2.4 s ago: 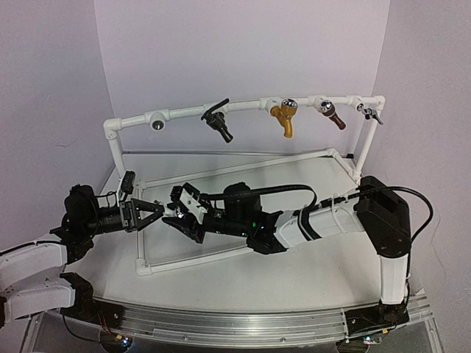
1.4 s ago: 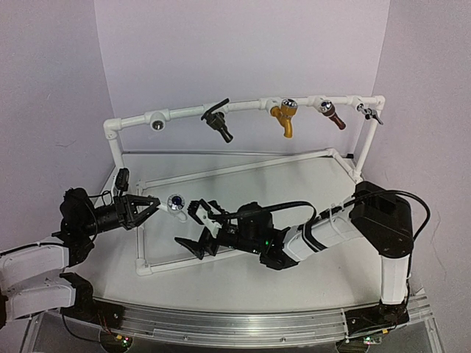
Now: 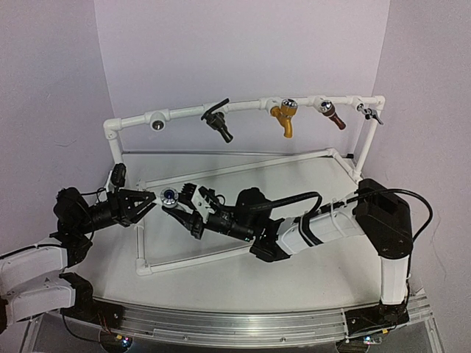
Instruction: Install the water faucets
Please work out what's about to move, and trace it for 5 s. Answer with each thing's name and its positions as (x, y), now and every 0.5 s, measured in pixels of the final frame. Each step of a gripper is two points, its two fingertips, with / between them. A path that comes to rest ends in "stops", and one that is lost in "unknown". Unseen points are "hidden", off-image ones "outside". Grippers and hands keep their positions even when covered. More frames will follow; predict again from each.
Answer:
white faucet with chrome cap: (169, 200) (180, 197) (179, 188) (171, 186) (161, 165) (160, 163) (154, 163) (155, 147) (154, 137) (153, 138) (152, 142)
robot's left gripper: (157, 199)/(154, 194) (130, 200)/(142, 188) (115, 200)/(136, 197) (121, 182)/(139, 184) (127, 180)/(133, 181) stops
robot's right gripper: (159, 208)/(164, 197) (182, 203)/(185, 192) (182, 194)/(183, 184) (175, 191)/(175, 180) (164, 167)/(164, 156) (163, 167)/(159, 160) (155, 169)/(152, 161) (158, 153)/(156, 143) (159, 137)/(157, 127) (156, 141)/(155, 131) (156, 147)/(155, 137)

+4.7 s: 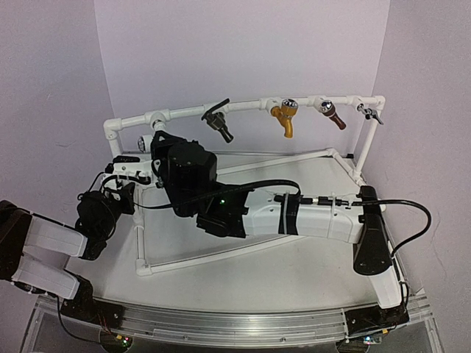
white faucet with chrome cap: (152, 140) (152, 143) (151, 140) (149, 139) (149, 137) (149, 136) (149, 134) (151, 132) (153, 130) (155, 129) (157, 129)
robot's right gripper: (156, 143)/(155, 133) (156, 146)/(155, 136) (153, 143)/(152, 133) (150, 142)/(149, 133) (148, 141)/(149, 131) (148, 141)/(150, 131) (147, 139)/(152, 130) (146, 138)/(154, 130) (147, 137)/(156, 130) stops

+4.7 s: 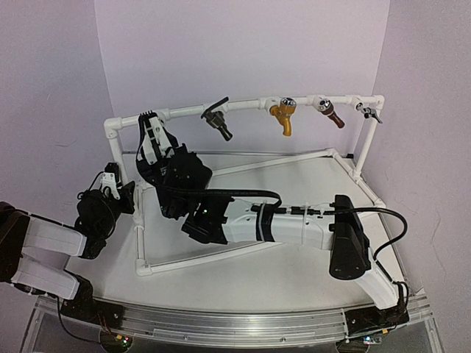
white faucet with chrome cap: (156, 129) (158, 129) (162, 129) (166, 129) (167, 131) (168, 132) (169, 134) stops
robot's right gripper: (148, 135)/(159, 131) (150, 133)/(161, 131) (153, 130)/(164, 131) (155, 129)/(165, 133) (157, 129)/(165, 135) (158, 128)/(163, 136) (157, 128)/(162, 137) (149, 126)/(170, 146) (149, 132)/(175, 150) (158, 147)/(187, 161) (180, 203)/(209, 170)

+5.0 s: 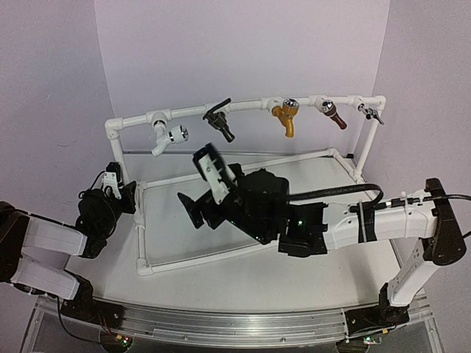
white faucet with chrome cap: (169, 137) (169, 137) (169, 137) (169, 137) (169, 137) (168, 137) (167, 137) (164, 141) (161, 143) (157, 144) (155, 144)
robot's right gripper: (178, 199)/(209, 170) (184, 197)/(171, 169) (164, 168)/(150, 148) (163, 154)/(152, 138) (158, 145)/(151, 132) (156, 142)/(152, 135) (154, 139)/(152, 132) (153, 139)/(157, 131) (153, 138)/(163, 136) (154, 136)/(163, 139) (168, 109)/(189, 129)

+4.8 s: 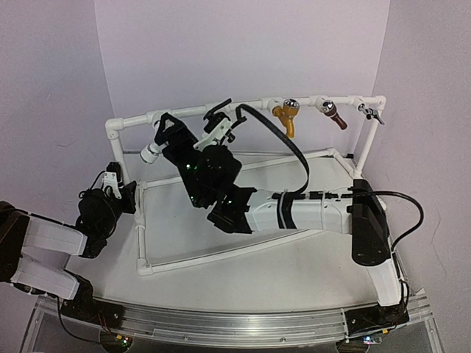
white faucet with chrome cap: (155, 144) (155, 144) (155, 144) (155, 144) (155, 144) (154, 144) (151, 140) (153, 133) (161, 131) (166, 133) (167, 133)
robot's right gripper: (158, 116)/(179, 133) (152, 123)/(178, 138) (179, 178)/(218, 159) (191, 197)/(187, 162) (165, 181)/(147, 155) (162, 162)/(146, 139) (152, 148)/(146, 135) (148, 141)/(154, 132) (157, 136)/(167, 138) (149, 151)/(185, 152) (159, 202)/(176, 162)

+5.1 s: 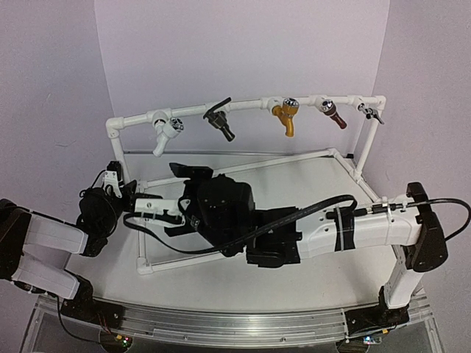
white faucet with chrome cap: (167, 133) (168, 134) (169, 135) (168, 140) (167, 143) (164, 144) (160, 144) (158, 144) stops
robot's right gripper: (165, 204)/(170, 166) (163, 179)/(147, 152) (160, 146)/(150, 125) (157, 136)/(160, 125) (154, 137)/(168, 133) (150, 142)/(186, 136) (164, 176)/(185, 132) (162, 193)/(141, 171) (155, 160)/(140, 140) (147, 156)/(141, 144) (137, 148)/(148, 134)

